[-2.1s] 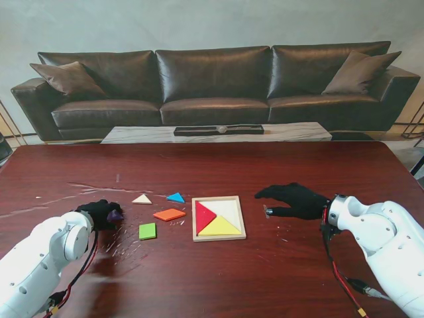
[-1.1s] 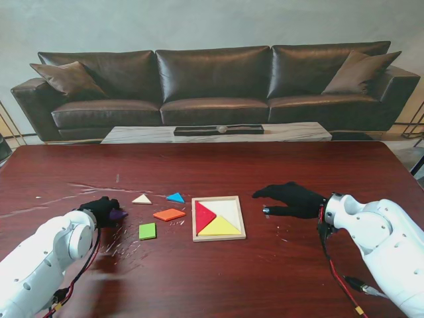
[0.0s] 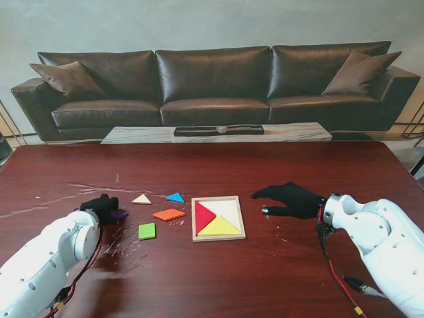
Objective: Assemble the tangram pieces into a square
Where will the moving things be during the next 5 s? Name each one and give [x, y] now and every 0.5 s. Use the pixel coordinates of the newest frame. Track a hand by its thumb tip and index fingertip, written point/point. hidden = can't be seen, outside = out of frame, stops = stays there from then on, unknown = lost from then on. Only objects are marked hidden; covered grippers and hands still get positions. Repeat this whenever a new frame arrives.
purple triangle piece: [117, 214] [113, 214] [113, 213] [113, 213] [113, 212] [113, 212] [112, 212] [121, 206] [136, 196] [165, 185] [196, 185]
left hand: [115, 221]/[117, 207] [111, 219]/[115, 208] [112, 218]/[115, 207] [112, 217]/[116, 206] [113, 217]/[116, 205] [113, 216]/[116, 206] [113, 216]/[116, 207] [122, 211]/[126, 201] [137, 201]/[143, 191] [165, 191]/[172, 181] [195, 190]/[203, 181]

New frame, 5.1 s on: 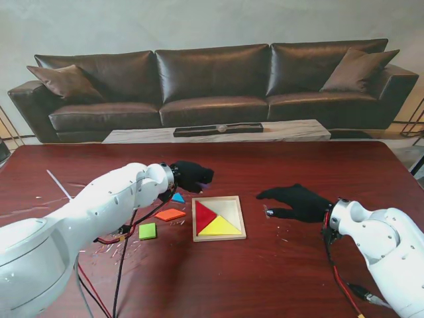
purple triangle piece: [201, 185] [217, 197] [218, 206] [219, 208] [219, 208] [220, 209] [220, 209] [221, 209] [224, 208] [228, 206] [230, 205]
left hand: [201, 190]/[209, 182] [216, 203]/[225, 195] [218, 210]/[227, 203] [219, 212]/[229, 207] [221, 212]/[232, 209] [214, 209]/[223, 206] [203, 207]/[210, 205] [204, 216]/[212, 211] [210, 216]/[217, 211] [216, 216]/[223, 211] [219, 216]/[227, 211]

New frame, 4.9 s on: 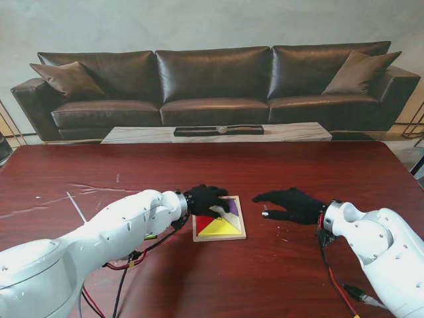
left hand: [220, 217]/[228, 211] [217, 215]/[225, 209] [218, 213]/[225, 208] [213, 209]/[220, 204] [193, 201]/[199, 192] [170, 204]/[174, 192] [157, 210]/[161, 196] [164, 218]/[168, 204] [172, 218]/[175, 203] [177, 219]/[176, 205] [177, 219]/[176, 207]
right hand: [262, 214]/[252, 200] [261, 215]/[252, 201] [261, 215]/[251, 201] [261, 214]/[251, 200] [259, 212]/[249, 197] [257, 210]/[246, 196] [256, 211]/[245, 196] [255, 211]/[244, 197] [257, 211]/[246, 197] [260, 212]/[249, 197] [261, 212]/[250, 198]

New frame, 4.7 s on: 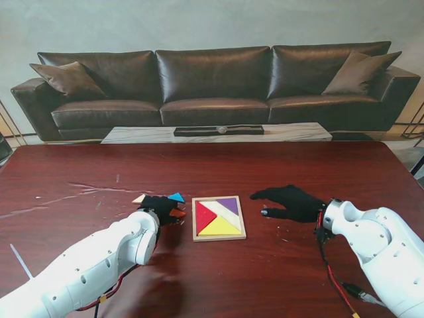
orange parallelogram piece: [170, 215] [170, 214] [170, 213] [169, 214] [170, 213] [171, 212] [171, 210] [170, 208] [174, 205] [199, 201] [214, 205]
left hand: [178, 219]/[176, 206] [176, 219]/[176, 207] [175, 219]/[176, 206] [174, 219]/[176, 205] [174, 219]/[176, 204] [175, 217]/[178, 203] [175, 215]/[180, 203] [172, 213]/[179, 203] [175, 210]/[183, 202] [201, 207]/[207, 198] [215, 210]/[222, 202]

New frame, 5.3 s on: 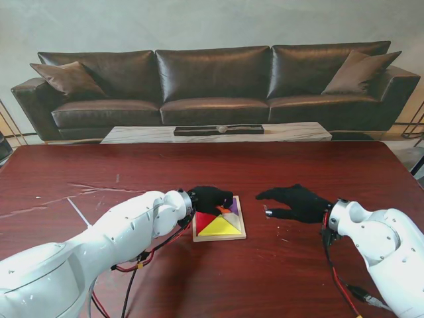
left hand: [220, 213]/[227, 206] [222, 214]/[230, 207] [221, 208]/[227, 203] [219, 206]/[223, 200] [216, 206]/[218, 201] [215, 207]/[215, 200] [215, 204]/[214, 198] [216, 201]/[214, 197] [218, 202]/[215, 197] [220, 205]/[217, 199] [222, 208]/[218, 200]

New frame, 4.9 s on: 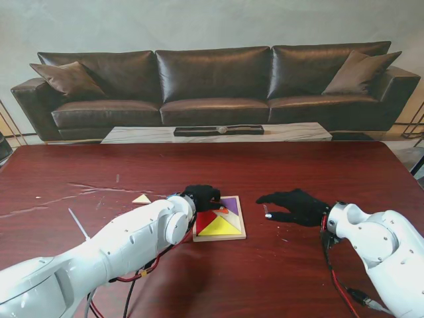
left hand: [222, 207]/[218, 199] [222, 208]/[219, 198] [222, 210]/[223, 186] [221, 208]/[223, 187] [219, 208]/[223, 187] [218, 203]/[220, 182] [209, 194]/[210, 172] [189, 197]/[189, 175] [173, 201]/[173, 180] [156, 202]/[157, 183] [148, 203]/[153, 187]
right hand: [266, 215]/[256, 201] [265, 215]/[256, 201] [264, 215]/[255, 201] [265, 215]/[256, 201] [265, 215]/[255, 201] [263, 215]/[253, 202] [261, 214]/[251, 200] [257, 213]/[248, 199] stops

